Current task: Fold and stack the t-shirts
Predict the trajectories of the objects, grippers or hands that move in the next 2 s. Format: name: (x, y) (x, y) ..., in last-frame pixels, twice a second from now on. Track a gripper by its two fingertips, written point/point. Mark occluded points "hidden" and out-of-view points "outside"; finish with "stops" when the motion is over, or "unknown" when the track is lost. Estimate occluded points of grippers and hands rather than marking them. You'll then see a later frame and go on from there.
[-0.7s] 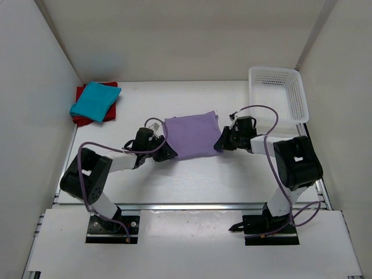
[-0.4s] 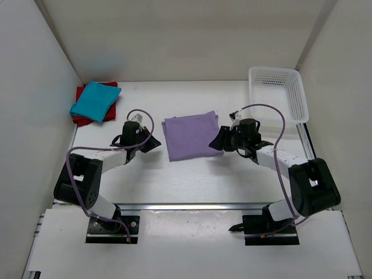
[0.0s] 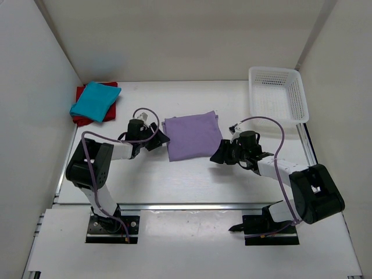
folded purple t-shirt: (192, 137) (200, 131) (159, 75) (102, 102) (102, 102)
robot's left gripper: (162, 144)/(169, 140) (181, 132)/(181, 132) (152, 67)/(152, 67) (95, 131)/(96, 116) (136, 128)/(147, 118)
robot's right gripper: (210, 159)/(217, 159) (211, 157)/(217, 157) (215, 156)/(220, 157) (209, 163)/(214, 162) (200, 177)/(215, 174)

